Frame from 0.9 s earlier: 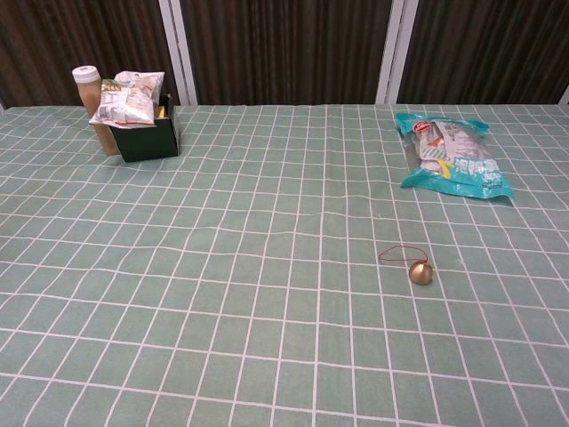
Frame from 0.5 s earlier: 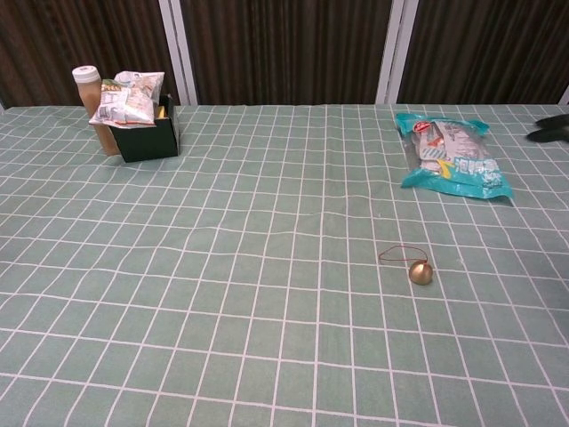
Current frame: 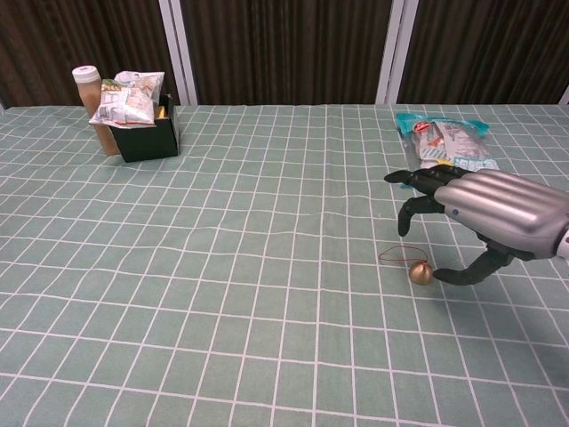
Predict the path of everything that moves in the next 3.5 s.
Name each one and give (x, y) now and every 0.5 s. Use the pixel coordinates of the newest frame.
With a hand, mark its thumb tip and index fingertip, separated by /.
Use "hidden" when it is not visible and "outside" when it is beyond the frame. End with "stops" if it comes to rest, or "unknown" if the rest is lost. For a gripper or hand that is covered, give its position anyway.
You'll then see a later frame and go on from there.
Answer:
small brass bell with red string: (421, 272) (421, 272) (421, 272) (418, 273) (399, 252) (398, 239) (381, 264) (388, 283)
five-fingered robot hand: (434, 274)/(403, 235) (426, 269)/(413, 252) (426, 267)/(422, 257) (422, 267)/(420, 260) (404, 245)/(401, 238) (404, 231)/(401, 225) (386, 256)/(383, 250) (392, 274)/(389, 268)

